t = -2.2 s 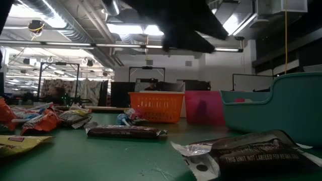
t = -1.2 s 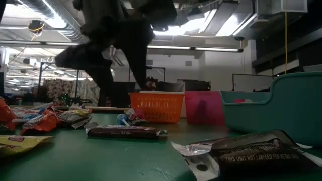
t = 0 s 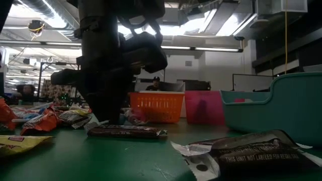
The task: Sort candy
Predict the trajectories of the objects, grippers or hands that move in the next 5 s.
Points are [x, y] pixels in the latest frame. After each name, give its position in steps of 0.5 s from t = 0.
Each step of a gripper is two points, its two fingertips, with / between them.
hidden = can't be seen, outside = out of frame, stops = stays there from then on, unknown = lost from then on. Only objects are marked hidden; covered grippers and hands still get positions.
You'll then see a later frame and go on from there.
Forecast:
blue lollipop: [119, 120] [115, 118] [136, 59] [199, 33] [205, 44] [215, 53] [221, 58] hidden hidden hidden hidden
pink and green lollipop: [134, 117] [134, 116] [150, 120] stops
robot's left gripper: [105, 127]/[111, 127] [102, 122]/[102, 122] [125, 60]/[125, 60] [197, 39]/[197, 39] [208, 42]/[208, 42] [206, 65]/[206, 65] [220, 65]/[220, 65] [217, 68]/[222, 67] [202, 67]/[206, 65] [137, 60]/[139, 59] [90, 90]/[91, 91]
robot's right gripper: outside/[199, 2] [207, 3]/[203, 7] [212, 9]/[208, 12] [212, 7]/[208, 11] [211, 3]/[209, 5] stops

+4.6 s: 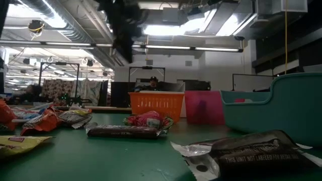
orange and white candy packet: [80, 110] [80, 110] [80, 110] [80, 110] [87, 105] [102, 94] [136, 77] [154, 68] hidden hidden hidden
robot's left gripper: [129, 63]/[131, 62] [86, 92]/[88, 93] [80, 107]/[81, 108] [83, 111]/[83, 113] [86, 111]/[87, 111] [104, 95]/[104, 94] [139, 78]/[140, 76] [157, 66]/[158, 64] [159, 54]/[160, 49] [124, 19]/[120, 10] [107, 33]/[102, 25]
robot's right gripper: [212, 2]/[209, 5] [211, 2]/[209, 5] [211, 2]/[209, 4] [211, 2]/[209, 4] [211, 2]/[209, 5] outside/[209, 3] outside/[209, 3] outside/[209, 3] outside [174, 6]/[169, 16] [164, 42]/[160, 53]

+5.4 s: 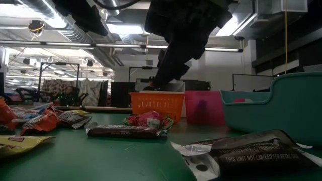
pink and green lollipop: [149, 121] [149, 121] [148, 121] [147, 121] [146, 120] [154, 99] [189, 74] [244, 84] hidden hidden hidden
robot's left gripper: [107, 33]/[101, 26] [107, 34]/[101, 26] [108, 32]/[103, 24] [109, 31]/[103, 23] [108, 32]/[103, 23] [108, 32]/[103, 24] [107, 32]/[101, 24] [60, 31]/[41, 13] outside outside outside
robot's right gripper: [163, 73]/[158, 83] [158, 77]/[151, 91] [158, 107]/[150, 110] [159, 126]/[153, 124] [159, 129]/[154, 127] [154, 100]/[151, 101] [217, 59]/[211, 65] [282, 50]/[268, 58] [281, 53]/[255, 66] stops

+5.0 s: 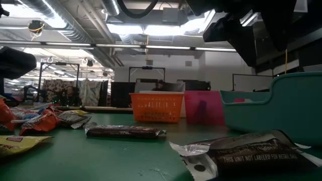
orange Reese's packet: hidden hidden hidden [64, 71] [154, 61] [165, 65] hidden hidden hidden hidden hidden
robot's left gripper: outside outside outside [89, 70]/[83, 70] [158, 58]/[158, 59] [161, 67]/[162, 67] [160, 68]/[162, 69] [161, 66]/[162, 67] [161, 64]/[161, 65] stops
robot's right gripper: [280, 53]/[254, 66] [279, 53]/[253, 66] [278, 53]/[252, 66] [278, 53]/[252, 66] [277, 52]/[253, 66] [281, 51]/[258, 65] [258, 29]/[225, 48] outside [287, 95]/[222, 95] [278, 141]/[230, 125] outside/[235, 156]

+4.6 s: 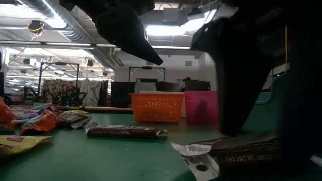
brown chocolate bar: [248, 155] [248, 156] [248, 156] [247, 158] [236, 23] hidden hidden hidden hidden hidden hidden
robot's left gripper: [161, 62]/[161, 63] [161, 62]/[161, 63] [157, 55]/[156, 55] [137, 28]/[131, 24] [121, 17]/[109, 10] [118, 13]/[105, 6] [119, 12]/[106, 4] [122, 8]/outside [121, 10]/outside [131, 51]/[113, 39] [126, 113]/[110, 118]
robot's right gripper: [276, 146]/[229, 130] outside/[235, 157] outside/[250, 167] [283, 164]/[256, 154] [258, 43]/[235, 56] [280, 6]/[262, 15] outside outside outside outside outside

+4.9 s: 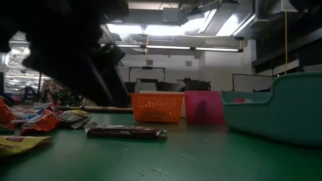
brown chocolate bar: [125, 131] [125, 131] [125, 131] [127, 131] [132, 132] [160, 107] [211, 41] [228, 12] [229, 13] [230, 11] [227, 6]
robot's left gripper: [128, 103]/[111, 106] [125, 118]/[109, 124] [118, 134]/[101, 141] [112, 141]/[104, 146] [114, 140]/[108, 143] [147, 114]/[144, 113] [197, 46]/[198, 41] [211, 24]/[213, 21] [211, 23]/[212, 22] [212, 20]/[214, 18] [216, 14]/[218, 11]
robot's right gripper: outside [314, 9]/[298, 25] outside outside outside outside outside outside/[224, 4] [215, 1]/[223, 29] outside/[250, 23] outside/[252, 20]

